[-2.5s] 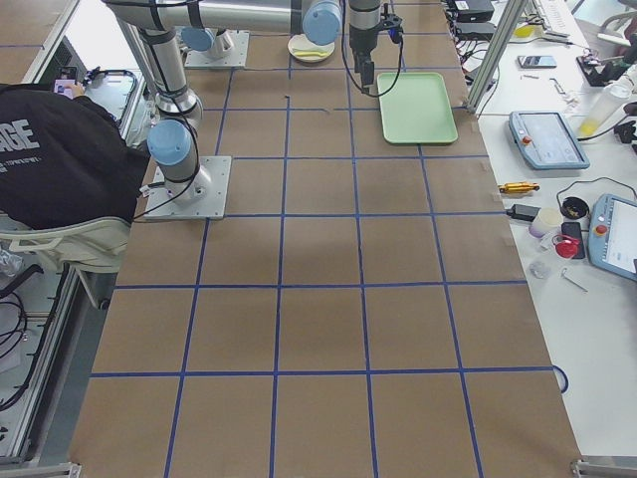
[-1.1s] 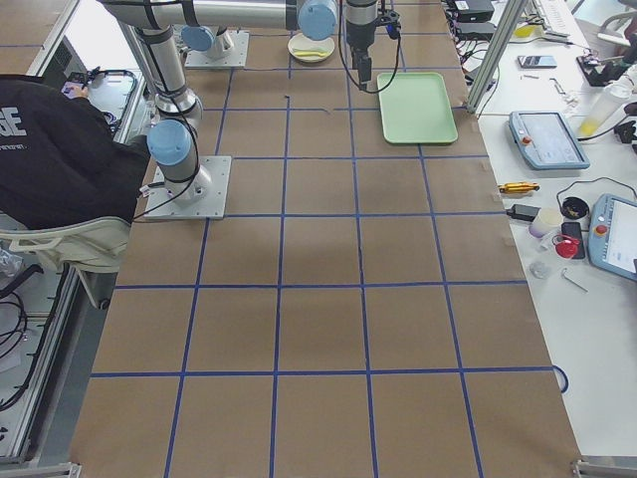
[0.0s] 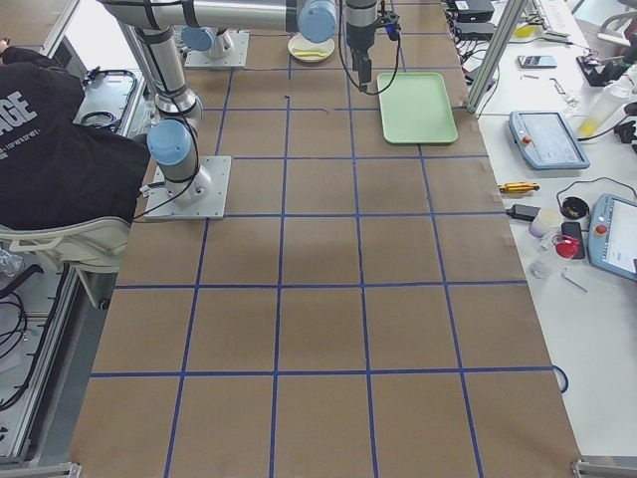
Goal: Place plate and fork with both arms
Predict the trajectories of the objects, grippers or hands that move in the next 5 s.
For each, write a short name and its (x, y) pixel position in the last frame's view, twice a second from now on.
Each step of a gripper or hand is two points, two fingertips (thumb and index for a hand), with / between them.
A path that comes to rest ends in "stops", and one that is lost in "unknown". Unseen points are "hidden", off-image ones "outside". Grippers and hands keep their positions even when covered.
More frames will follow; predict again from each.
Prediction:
cream round plate: (312, 48) (312, 48) (312, 48) (312, 48) (312, 48) (312, 48) (312, 48) (315, 49) (329, 55) (350, 47) (374, 59)
yellow fork: (310, 53) (310, 53) (310, 53) (310, 53) (310, 53) (310, 53) (310, 53) (313, 54) (327, 61) (348, 55) (372, 67)
robot's left gripper: outside outside outside/(338, 9) (324, 12)/(326, 24) (313, 25)/(315, 34) (310, 29)/(312, 36) (310, 31)/(310, 35) (312, 32)/(312, 33) (329, 34)/(329, 35) (349, 34)/(349, 34) (375, 38)/(375, 38)

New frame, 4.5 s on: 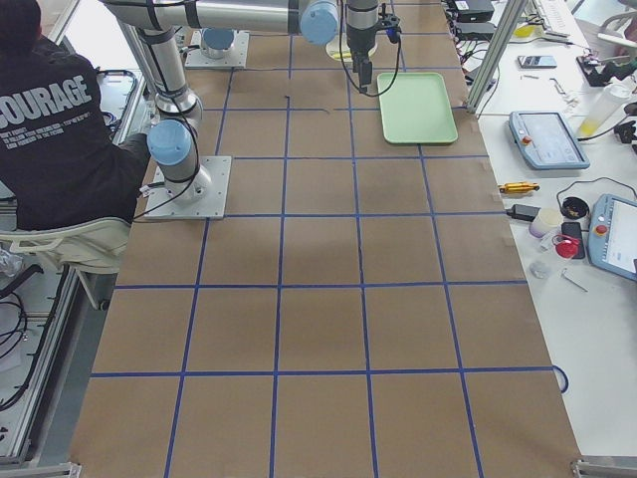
cream round plate: (351, 47) (375, 60) (399, 73) (418, 85) (420, 93) (422, 102) stops
yellow fork: (349, 55) (373, 68) (396, 82) (415, 94) (417, 102) (420, 110) stops
robot's left gripper: (350, 34)/(350, 34) (376, 39)/(376, 39) (400, 53)/(400, 53) (414, 73)/(414, 73) (417, 84)/(417, 85) (417, 74)/(419, 79) (394, 30)/(398, 40) outside/(363, 4) outside stops

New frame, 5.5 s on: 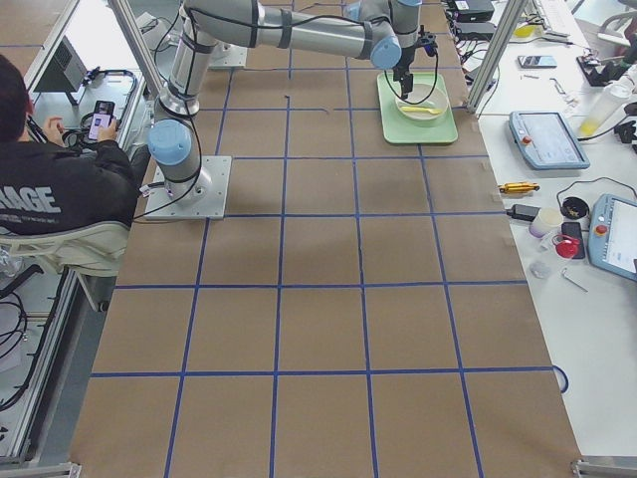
smartphone: (102, 121) (103, 149) (109, 163) (108, 171) (85, 156) (62, 142) (55, 141) stops
hand on the left: (62, 129)/(61, 118) outside outside outside outside (46, 137)/(44, 134) (43, 141)/(43, 137) (41, 140)/(41, 136) stops
hand on the right: (101, 126)/(114, 119) outside outside outside outside (58, 149)/(72, 132) (56, 151)/(61, 130) (55, 153)/(64, 131) stops
robot's right gripper: (396, 82)/(403, 99) (417, 92)/(423, 109) (414, 100)/(418, 114) (413, 102)/(416, 114) (413, 105)/(415, 113) (412, 107)/(414, 115) (411, 111)/(412, 113) (416, 107)/(417, 110) stops

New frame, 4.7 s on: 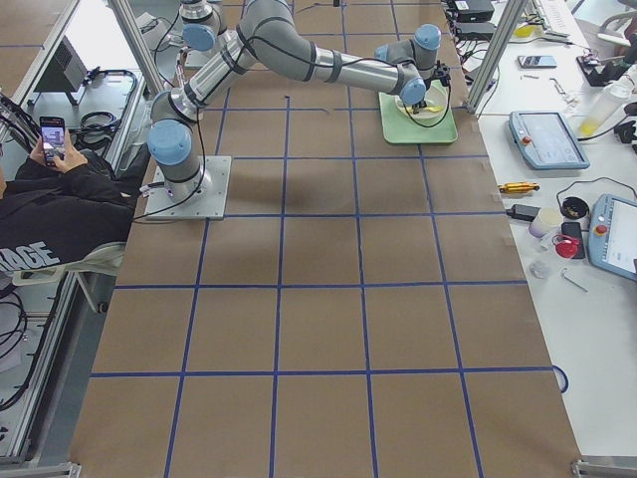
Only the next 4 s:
yellow fork: (420, 110) (420, 110) (420, 109) (421, 106) (426, 112) (425, 120) (419, 128) stops
robot's right gripper: (414, 108)/(415, 114) (413, 105)/(416, 115) (412, 107)/(414, 115) (414, 109)/(414, 111) (420, 111)/(420, 113) (414, 124)/(414, 126) (408, 128)/(409, 131) (408, 109)/(412, 124) (386, 87)/(390, 105)

